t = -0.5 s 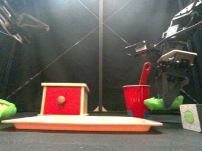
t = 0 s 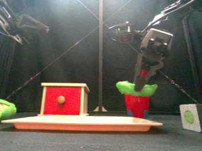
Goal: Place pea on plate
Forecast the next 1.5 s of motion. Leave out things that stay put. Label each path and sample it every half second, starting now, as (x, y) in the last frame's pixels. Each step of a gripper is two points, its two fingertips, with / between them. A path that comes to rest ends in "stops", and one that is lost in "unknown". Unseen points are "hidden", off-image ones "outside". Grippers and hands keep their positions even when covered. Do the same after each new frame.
green toy pea pod: (137, 89) (107, 102) (101, 107) (95, 112)
right gripper: (137, 92)/(135, 90) (104, 106)/(105, 103) (99, 108)/(101, 105) (94, 109)/(97, 108)

